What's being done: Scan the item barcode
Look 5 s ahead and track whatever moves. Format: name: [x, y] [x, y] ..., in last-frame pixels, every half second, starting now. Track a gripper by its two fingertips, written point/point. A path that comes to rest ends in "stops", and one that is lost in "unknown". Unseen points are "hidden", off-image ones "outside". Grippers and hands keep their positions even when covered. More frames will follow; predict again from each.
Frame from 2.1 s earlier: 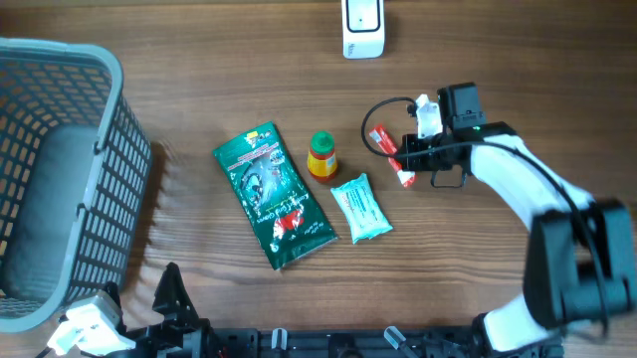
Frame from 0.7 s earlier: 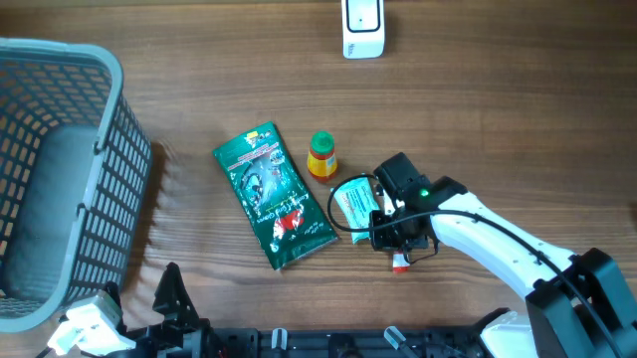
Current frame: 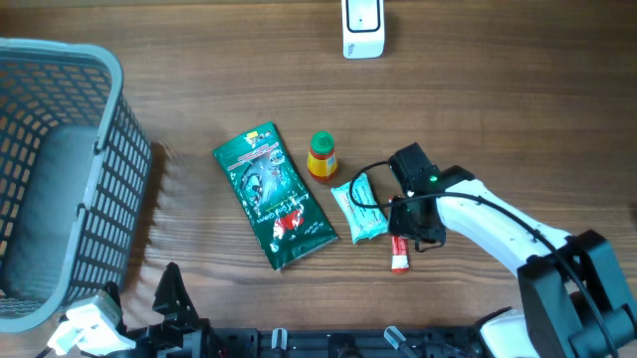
red and white sachet: [398, 240] [391, 234] [372, 214] [356, 246] [355, 246] [360, 244] [373, 239] [368, 240] [374, 216] [395, 174] [382, 111]
right gripper: [393, 231]/[403, 230] [386, 229]/[395, 227] [373, 220]/[374, 213] [354, 239]/[358, 234] [352, 247]/[357, 242] [356, 244]/[361, 238] [369, 244]/[373, 238] [364, 245]/[368, 239] [371, 223]/[375, 217] [391, 185]/[397, 181] [382, 95]/[390, 93]

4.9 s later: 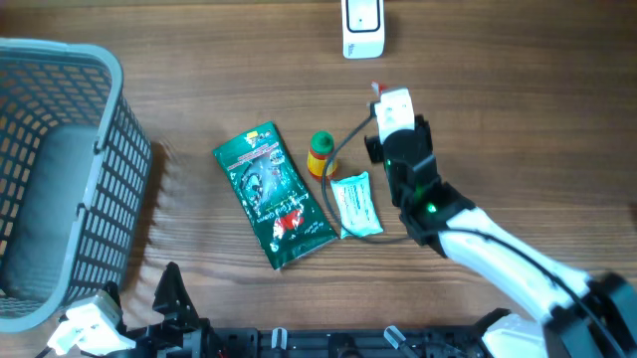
red and white sachet: [382, 111] hidden [404, 10] [401, 18] [454, 55] [544, 111] [634, 167] stops
sauce bottle with green cap: [321, 156] [321, 156] [321, 156] [321, 156] [321, 156] [321, 156] [321, 156] [321, 156] [321, 158] [368, 147] [401, 142]
right gripper: [378, 117]/[386, 115] [397, 6]/[404, 6] [398, 7]/[405, 9] [396, 14]/[403, 16] outside outside outside outside [306, 161]/[330, 154] [357, 136]/[381, 137] [384, 117]/[426, 141]

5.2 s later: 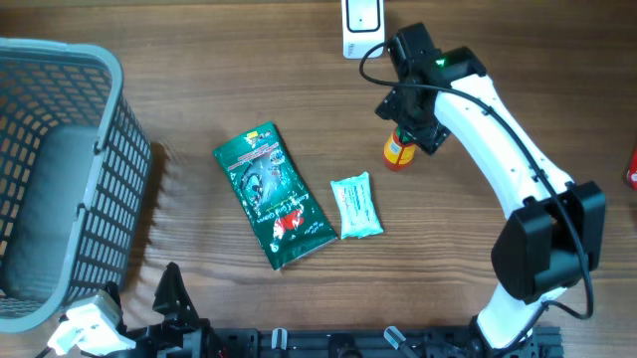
sauce bottle with green cap: [401, 144] [401, 144] [401, 145] [402, 152] [403, 158] [395, 164] [383, 171] [380, 173] [418, 160] [432, 112] [378, 33]
right gripper: [380, 111]/[433, 150] [424, 105]/[460, 151] [453, 104]/[475, 153] [425, 123]/[446, 164] [397, 143]/[417, 175] [377, 153]/[397, 183] [363, 159]/[385, 190] [361, 160]/[383, 191] [410, 142]/[429, 174] [439, 91]/[453, 119] [383, 14]/[396, 33]

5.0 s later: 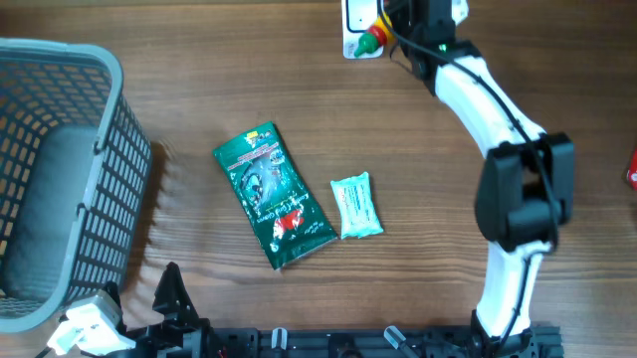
sauce bottle with green cap: [378, 33] [447, 28] [546, 56] [611, 127] [616, 137] stops
small light teal packet: [356, 205] [356, 205] [356, 205] [356, 205] [356, 205] [357, 206] [359, 207] [311, 212] [287, 219] [286, 221] [332, 150]
right gripper: [383, 14]/[396, 33] [459, 11]/[467, 36] [564, 40]/[567, 71] outside [448, 44]/[482, 89] [404, 108]/[434, 138] [349, 188]/[374, 199] [304, 210]/[312, 215] [288, 209]/[293, 215] [287, 211]/[292, 217] [333, 146]/[338, 153]

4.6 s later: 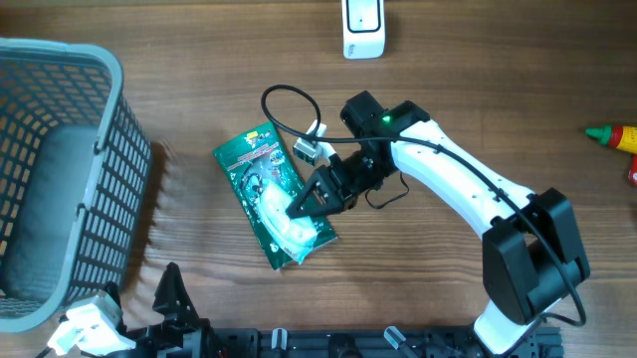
small light teal packet: [287, 221] [344, 132] hidden hidden hidden [615, 114] hidden [617, 111] stops
dark green glove package: [275, 195] [275, 195] [275, 195] [275, 195] [275, 195] [275, 195] [275, 195] [275, 195] [269, 203] [367, 160] [394, 181]
right gripper: [287, 211]/[292, 217] [345, 130]/[349, 137] [365, 69]/[369, 76] [359, 21]/[363, 29] outside [603, 109]/[615, 123] [443, 32]/[450, 50] [282, 175]/[298, 192] [290, 181]/[298, 193] [369, 165]/[377, 169] [400, 186]/[407, 189]

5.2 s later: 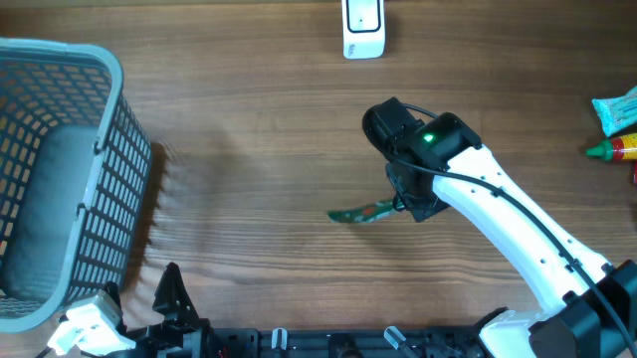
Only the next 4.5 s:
dark green glove package: [386, 207] [394, 218] [395, 213] [401, 205] [379, 192] [358, 179] [349, 178] [358, 176] [374, 173] [377, 179]
right gripper: [400, 204]/[406, 209] [404, 217]/[410, 222] [396, 206]/[404, 212] [397, 199]/[406, 205] [374, 189]/[383, 194] [351, 179]/[359, 183] [341, 177]/[348, 181] [351, 176]/[358, 181] [376, 169]/[383, 174] [390, 165]/[397, 170]

